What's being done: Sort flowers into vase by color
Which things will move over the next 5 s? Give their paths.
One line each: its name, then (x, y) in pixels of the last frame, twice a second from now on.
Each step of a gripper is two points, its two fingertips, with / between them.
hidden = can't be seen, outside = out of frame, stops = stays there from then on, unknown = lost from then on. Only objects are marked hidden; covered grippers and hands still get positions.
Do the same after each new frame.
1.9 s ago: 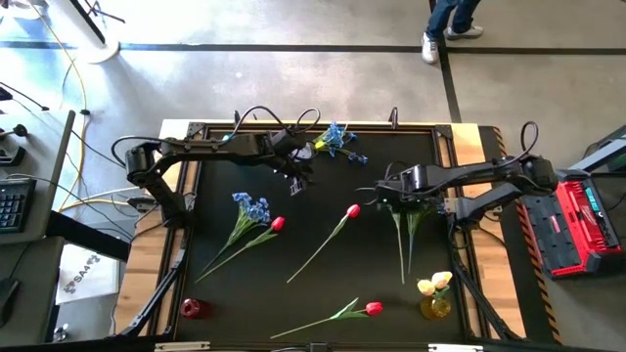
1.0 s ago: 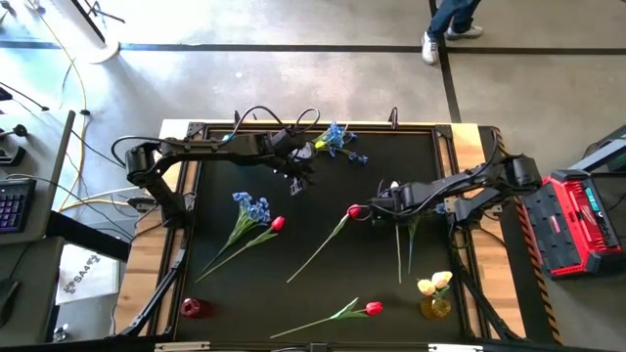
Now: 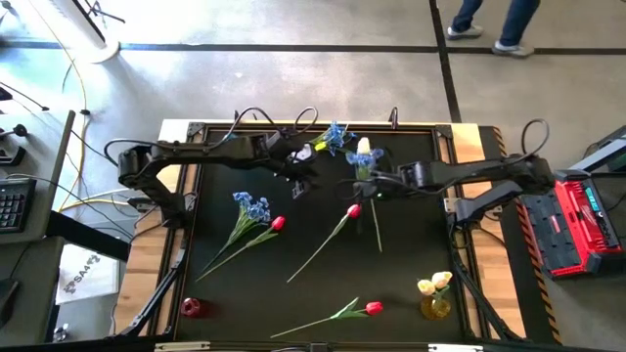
yellow tulip: (370, 187) (380, 182) (369, 177) (352, 163) (348, 162) (346, 162) (345, 166) (345, 174) (367, 180) (388, 186) (410, 193)
blue flower bunch: (366, 175) (367, 178) (372, 179) (377, 180) stops
left gripper: (319, 187)/(319, 175) (329, 192)/(328, 179) (333, 195)/(332, 182) (342, 192)/(341, 177) (349, 186)/(348, 171) (350, 183)/(349, 173) (349, 186)/(348, 178) (346, 192)/(346, 186) (345, 193)/(346, 186) stops
right gripper: (367, 194)/(372, 190) (379, 192)/(382, 187) (367, 186)/(370, 182) (350, 171)/(352, 167) (345, 172)/(347, 167) (343, 173)/(345, 168) (344, 176)/(346, 171) (347, 180)/(349, 175) (367, 188)/(369, 183) (388, 196)/(390, 191) (408, 204)/(410, 199)

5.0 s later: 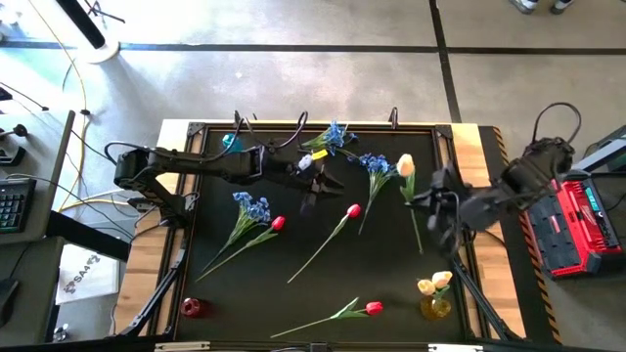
yellow tulip: (410, 193) (427, 221) (443, 248) (450, 270) (450, 276) (448, 287) stops
left gripper: (341, 197)/(344, 187) (341, 198)/(344, 188) (340, 198)/(343, 189) (340, 198)/(343, 188) (340, 198)/(343, 188) (340, 198)/(343, 188) (340, 186)/(341, 181) (335, 171)/(335, 166) (326, 163)/(327, 157) (317, 158)/(321, 150) (298, 151)/(305, 140)
right gripper: (408, 204)/(410, 199) (427, 233)/(429, 228) (443, 260)/(445, 255) (449, 277)/(450, 271) (451, 283)/(452, 276) (466, 290)/(465, 278) (480, 285)/(473, 271) (431, 192)/(429, 179) (388, 162)/(387, 148) (341, 160)/(341, 147) (332, 163)/(334, 152)

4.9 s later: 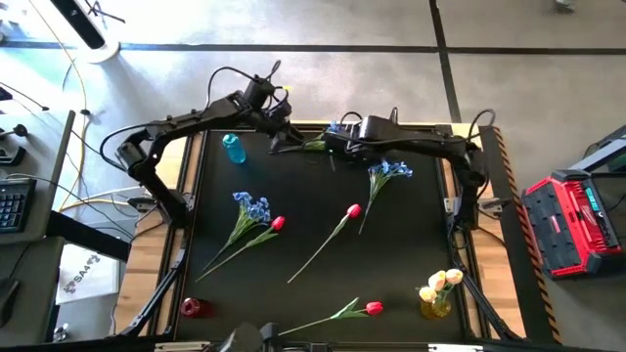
blue flower bunch: (327, 143) (327, 143) (327, 143) (327, 143) (327, 143) (327, 143) (325, 138) (323, 126) (325, 107) (318, 104) (312, 109)
left gripper: (298, 151)/(305, 140) (298, 152)/(304, 142) (298, 152)/(303, 143) (297, 151)/(302, 143) (297, 153)/(301, 142) (301, 153)/(302, 144) (302, 149)/(303, 143) (302, 142)/(303, 137) (301, 131)/(302, 126) (298, 133)/(299, 128) (297, 142)/(298, 137)
right gripper: (330, 157)/(331, 147) (342, 184)/(345, 173) (349, 192)/(352, 181) (361, 194)/(366, 183) (358, 193)/(364, 184) (356, 195)/(363, 186) (355, 198)/(362, 189) (348, 195)/(354, 186) (325, 170)/(325, 163) (322, 147)/(327, 139) (300, 145)/(306, 135)

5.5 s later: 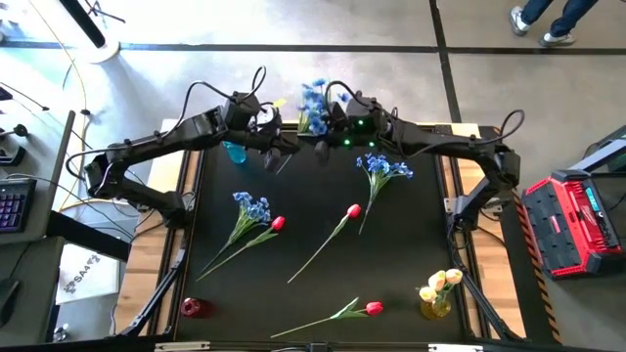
blue flower bunch: (310, 117) (312, 120) (307, 116) (299, 113) (291, 110) (277, 99) (238, 83) (210, 87) (211, 99) (223, 113) (231, 117)
left gripper: (298, 151)/(299, 146) (309, 154)/(307, 141) (292, 152)/(290, 140) (294, 144)/(292, 136) (295, 137)/(294, 132) (277, 123)/(277, 118) (245, 112)/(243, 107) (223, 116)/(219, 112) (221, 125)/(218, 120) (230, 134)/(226, 129) (229, 134)/(219, 121)
right gripper: (298, 139)/(302, 132) (299, 143)/(301, 137) (295, 138)/(297, 133) (290, 136)/(293, 129) (286, 134)/(290, 125) (291, 125)/(293, 112) (301, 128)/(308, 117) (306, 128)/(313, 116) (306, 128)/(313, 115) (319, 146)/(325, 138) (351, 172)/(361, 169)

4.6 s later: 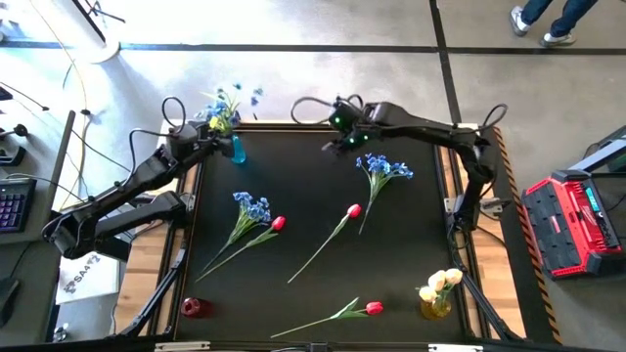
blue flower bunch: (378, 180) (378, 180) (378, 180) (361, 167) (332, 140) (312, 121) (311, 125) (309, 129) (302, 124) (280, 121) (237, 122)
left gripper: (232, 136)/(228, 131) (228, 134)/(217, 118) (216, 103)/(201, 95) (224, 111)/(213, 100) (250, 135)/(247, 120) (290, 160)/(289, 145) (302, 160)/(301, 149) (314, 159)/(313, 153) (306, 154)/(305, 148) (281, 149)/(279, 144) (241, 147)/(237, 144)
right gripper: (322, 151)/(328, 144) (358, 177)/(370, 175) (368, 191)/(381, 190) (358, 180)/(363, 179) (333, 160)/(337, 155) (314, 146)/(316, 141) (314, 149)/(315, 143) (313, 152)/(315, 145) (320, 138)/(322, 129) (331, 130)/(332, 121) (342, 136)/(343, 129)

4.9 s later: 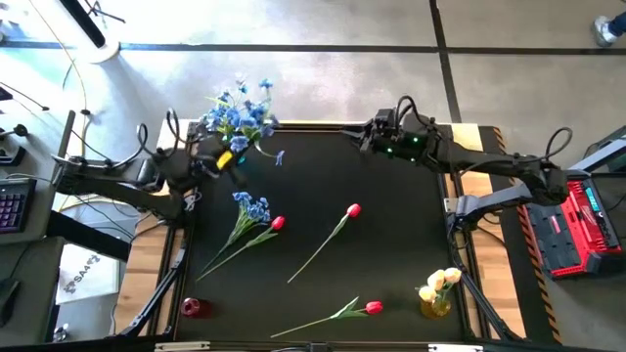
blue flower bunch: (245, 123) (209, 117) (191, 110) (192, 101) (207, 99) (220, 105) (222, 106) (209, 107) stops
left gripper: (247, 148)/(244, 144) (216, 146)/(211, 143) (211, 141)/(206, 138) (212, 132)/(208, 128) (222, 128)/(218, 123) (231, 134)/(227, 129) (236, 137)/(226, 124) (230, 140)/(221, 126) (235, 182)/(233, 167) (240, 218)/(243, 203) (241, 236)/(238, 224)
right gripper: (342, 136)/(343, 129) (338, 137)/(340, 131) (339, 137)/(341, 131) (340, 137)/(342, 131) (340, 137)/(342, 132) (340, 138)/(342, 132) (340, 138)/(342, 132) (340, 140)/(342, 134) (340, 142)/(342, 136) (341, 147)/(343, 141) (341, 149)/(343, 143)

